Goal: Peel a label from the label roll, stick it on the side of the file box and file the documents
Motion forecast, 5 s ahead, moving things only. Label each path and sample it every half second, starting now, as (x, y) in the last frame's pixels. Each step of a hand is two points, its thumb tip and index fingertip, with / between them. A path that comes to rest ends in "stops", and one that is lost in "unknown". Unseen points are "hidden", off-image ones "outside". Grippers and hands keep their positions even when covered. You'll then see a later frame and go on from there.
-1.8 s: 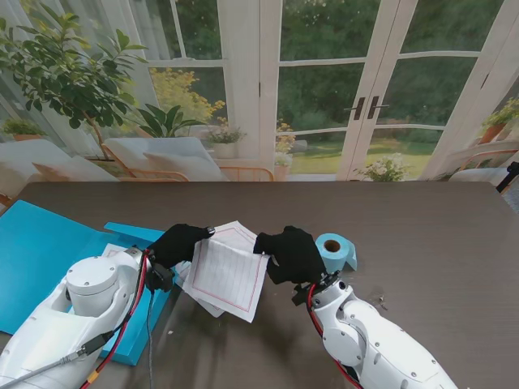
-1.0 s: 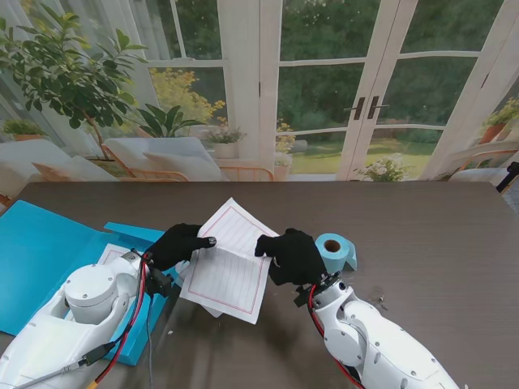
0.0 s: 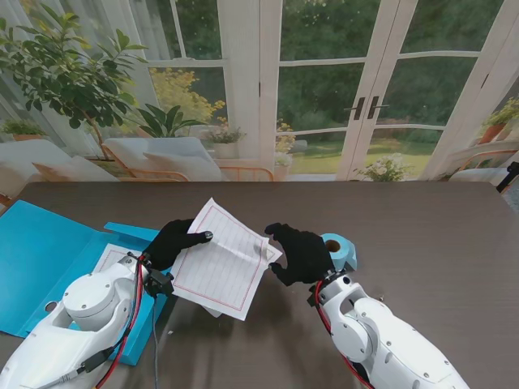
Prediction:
red-lined paper sheet: (219, 259) (211, 250) (157, 250) (126, 259) (118, 263) (120, 270) (107, 276) (110, 277) stops
left black-gloved robot hand: (211, 235)/(208, 231) (200, 227)/(197, 224) (150, 226)/(146, 221) (120, 235)/(116, 229) (108, 246)/(103, 240) (106, 259)/(101, 252) (96, 267)/(90, 259) (100, 272)/(94, 262) (103, 276)/(96, 266) (101, 278)/(93, 268) (98, 279)/(89, 269)
right black-gloved robot hand: (270, 265)/(266, 231) (278, 257)/(277, 222) (281, 255)/(279, 222) (278, 255)/(276, 224) (274, 255)/(272, 229) (274, 256)/(272, 231) (272, 258)/(272, 233) (272, 260)/(270, 236) (271, 262)/(269, 239) stops

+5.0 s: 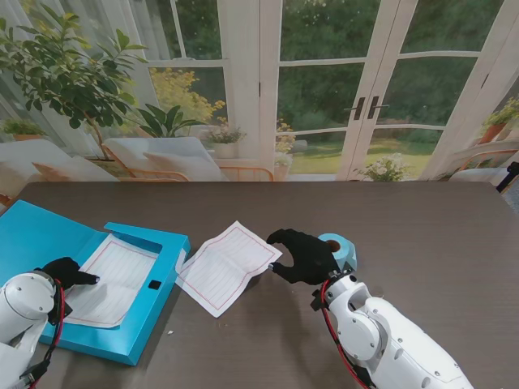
left black-gloved robot hand: (98, 279)/(89, 269) (100, 276)/(86, 268) (106, 269)/(91, 262) (111, 261)/(96, 254) (121, 247)/(109, 236) (149, 242)/(140, 223) (171, 246)/(165, 223) (181, 250)/(176, 227) (182, 252)/(178, 229) stops
right black-gloved robot hand: (269, 266)/(267, 241) (268, 267)/(266, 242) (268, 268)/(265, 244) (268, 270)/(264, 246) (262, 276)/(260, 248) (261, 280)/(259, 249) (256, 280)/(254, 248) (252, 280)/(248, 249) (250, 280)/(244, 251) (249, 279)/(242, 252) (246, 274)/(240, 255)

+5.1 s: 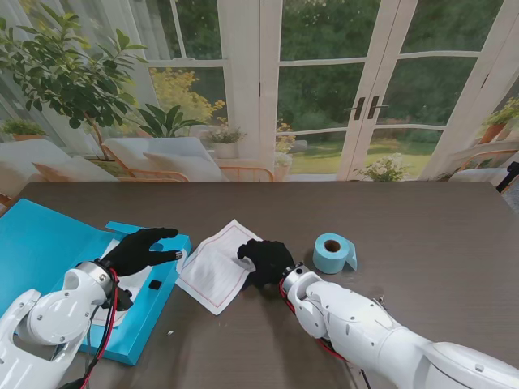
red-lined paper sheet: (226, 266) (225, 263) (226, 260) (228, 255) (228, 249) (222, 250) (219, 252) (218, 255) (220, 256) (221, 262) (221, 270)
left black-gloved robot hand: (182, 254)/(178, 232) (181, 254)/(177, 233) (187, 247)/(184, 231) (193, 240)/(189, 228) (192, 225)/(192, 223) (190, 214)/(197, 222) (190, 210)/(199, 224) (191, 209)/(200, 226) (194, 209)/(203, 227) (194, 211)/(205, 230) (193, 214)/(206, 234)
right black-gloved robot hand: (245, 273)/(239, 256) (247, 266)/(245, 259) (253, 250)/(251, 243) (259, 235)/(257, 229) (263, 229)/(260, 224) (261, 234)/(257, 228) (259, 239)/(255, 232) (258, 241)/(254, 236) (256, 244)/(252, 238) (255, 247)/(251, 241) (255, 249)/(250, 243)

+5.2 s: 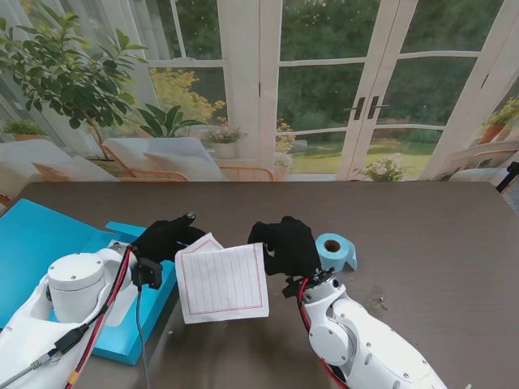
red-lined paper sheet: (221, 273) (223, 271) (225, 269) (226, 268) (225, 268) (221, 270) (220, 268) (218, 259) (216, 251) (188, 243) (152, 238)
left black-gloved robot hand: (193, 215)/(207, 236) (188, 220)/(202, 241) (183, 220)/(195, 241) (178, 226)/(188, 247) (181, 236)/(190, 257) (190, 237)/(197, 255) (196, 239)/(199, 251) (197, 238)/(197, 242) (198, 237)/(194, 233) (172, 230)/(168, 225) (140, 223)/(134, 218)
right black-gloved robot hand: (255, 250)/(250, 244) (257, 244)/(252, 238) (258, 242)/(254, 236) (259, 240)/(254, 234) (257, 240)/(252, 234) (254, 243)/(249, 237) (253, 246)/(248, 236) (256, 249)/(252, 229) (259, 251)/(255, 221) (262, 249)/(260, 216) (265, 245)/(264, 213)

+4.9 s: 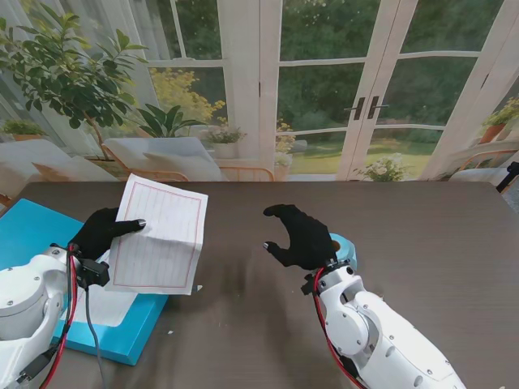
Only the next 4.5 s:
red-lined paper sheet: (158, 237) (123, 245) (110, 258) (109, 271) (107, 280) stops
left black-gloved robot hand: (144, 223)/(139, 217) (118, 226)/(111, 220) (108, 241)/(101, 230) (112, 257)/(104, 241) (111, 270)/(101, 248) (116, 268)/(101, 251) (114, 264)/(95, 250) (126, 256)/(108, 241) (163, 246)/(153, 224) (192, 238)/(189, 211)
right black-gloved robot hand: (265, 245)/(264, 212) (264, 249)/(264, 219) (266, 252)/(264, 225) (266, 256)/(264, 229) (266, 257)/(264, 230) (266, 258)/(264, 232) (265, 259)/(264, 233) (269, 257)/(267, 232) (277, 253)/(275, 232) (283, 250)/(281, 232)

